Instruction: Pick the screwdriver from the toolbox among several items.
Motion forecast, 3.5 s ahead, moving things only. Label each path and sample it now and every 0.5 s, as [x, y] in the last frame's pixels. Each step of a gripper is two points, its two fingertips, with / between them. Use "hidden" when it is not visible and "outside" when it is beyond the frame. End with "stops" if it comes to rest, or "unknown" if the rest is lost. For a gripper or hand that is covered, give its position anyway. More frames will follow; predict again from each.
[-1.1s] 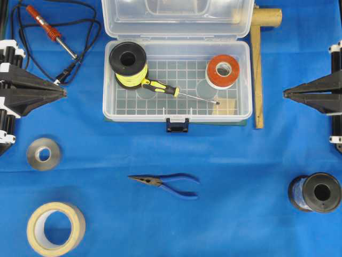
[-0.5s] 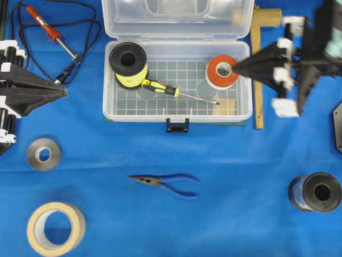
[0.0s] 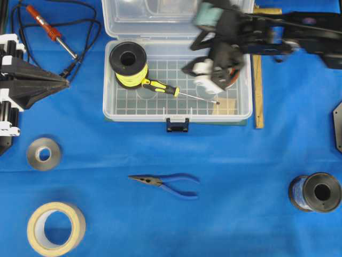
yellow and black screwdriver: [178, 92] [180, 91] [181, 89] [183, 90] [180, 127] [172, 156] [172, 165] [170, 158]
robot's right gripper: [180, 72]/[193, 47] [162, 89]/[173, 68] [164, 92]/[168, 82] [168, 76]/[173, 65] [158, 139]/[162, 126] [152, 164]/[155, 152] [152, 174]/[158, 153] [169, 152]/[175, 117]

